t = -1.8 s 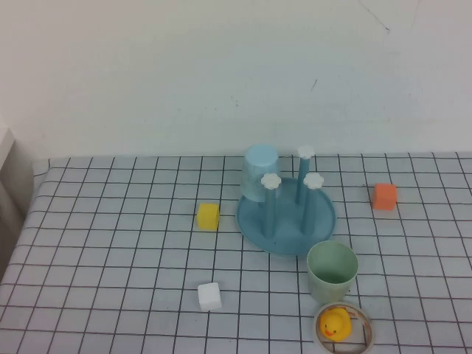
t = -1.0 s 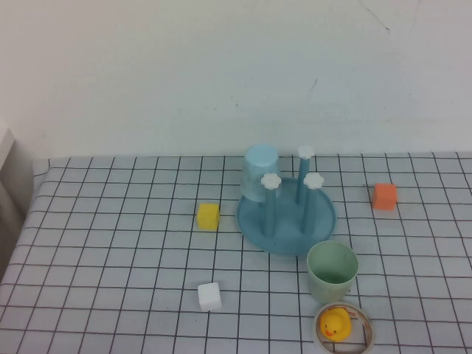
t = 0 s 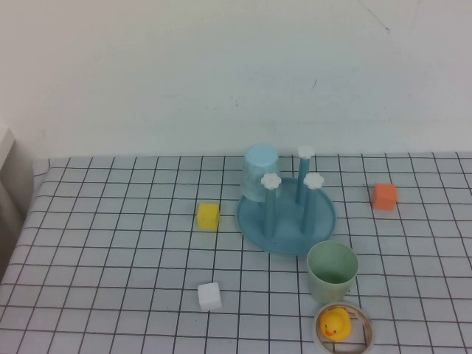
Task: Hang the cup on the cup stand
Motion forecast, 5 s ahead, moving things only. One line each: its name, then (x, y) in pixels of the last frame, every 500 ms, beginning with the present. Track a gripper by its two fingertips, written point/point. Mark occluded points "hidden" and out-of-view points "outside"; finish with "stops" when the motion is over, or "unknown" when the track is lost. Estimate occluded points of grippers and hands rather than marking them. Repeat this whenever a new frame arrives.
green cup: (332, 271) (332, 271) (332, 271) (332, 271) (332, 271) (332, 271) (329, 242) (283, 170) (202, 145) (158, 191) (114, 237)
robot's left gripper: outside outside outside outside outside outside outside outside (48, 269)/(29, 228) (75, 273)/(46, 227) (63, 269)/(36, 223)
robot's right gripper: outside outside outside outside (351, 253)/(366, 231) (328, 258)/(340, 238) (335, 248)/(336, 247) (322, 116)/(323, 115) (193, 119)/(194, 116) (115, 190)/(116, 187) (83, 230)/(83, 225)

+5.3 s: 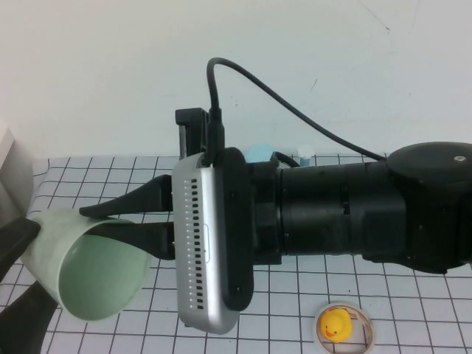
green cup: (87, 264) (93, 275) (92, 276) (94, 277) (98, 278) (100, 273) (92, 294) (81, 302) (71, 286) (61, 270) (43, 255)
robot's left gripper: (59, 268)/(33, 224) (79, 281)/(59, 229) (76, 279)/(59, 230) (63, 270)/(53, 226) (66, 268)/(66, 233) (65, 266)/(65, 232) (78, 280)/(73, 232) (72, 275)/(53, 221) (62, 268)/(36, 212) (51, 262)/(30, 214) (38, 252)/(29, 209)
robot's right gripper: (81, 235)/(80, 230) (80, 253)/(80, 248) (77, 258)/(76, 253) (81, 255)/(80, 246) (91, 274)/(88, 229) (95, 265)/(93, 231) (95, 242)/(95, 238) (76, 266)/(76, 263) (74, 209)/(75, 207) (53, 224)/(54, 222) (43, 267)/(49, 218)

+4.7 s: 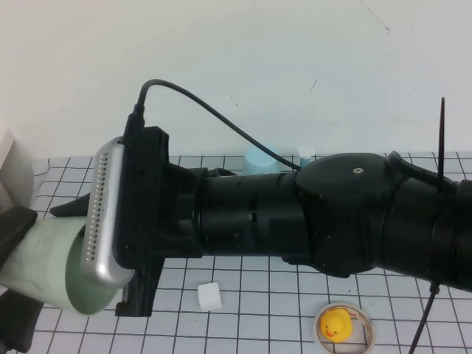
green cup: (58, 264) (33, 249) (9, 195) (79, 134) (148, 86) (263, 110) (301, 121) (314, 122) (315, 124) (315, 124) (325, 114)
robot's left gripper: (49, 261)/(29, 214) (12, 221)/(11, 182) outside (40, 66)/(96, 92) (156, 29)/(192, 52) (284, 83)/(316, 111) (311, 74)/(341, 93) (321, 93)/(348, 110) (316, 100)/(342, 116) (320, 98)/(346, 114) (326, 96)/(351, 113)
robot's right gripper: (50, 227)/(50, 224) (44, 271)/(49, 208) (113, 206)/(123, 145) (345, 240)/(345, 238) outside outside outside outside outside stops

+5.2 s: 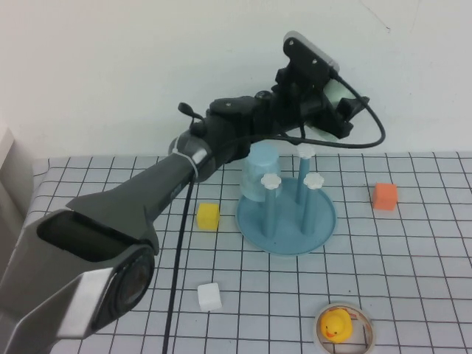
green cup: (331, 108) (322, 137) (319, 143) (315, 148) (312, 153) (311, 156) (311, 158) stops
robot's left gripper: (340, 81)/(366, 101) (329, 110)/(354, 129) (325, 110)/(351, 126) (319, 122)/(344, 138) (316, 123)/(345, 137) (324, 77)/(345, 86) (338, 93)/(339, 93) (307, 123)/(307, 124) (308, 151)/(308, 151) (312, 163)/(312, 163) (299, 114)/(299, 115)

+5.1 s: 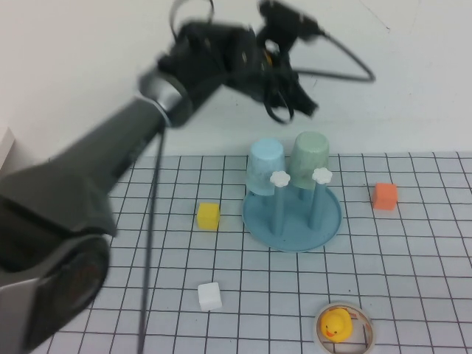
robot's left gripper: (294, 93)/(294, 93) outside outside outside outside outside outside outside outside outside outside

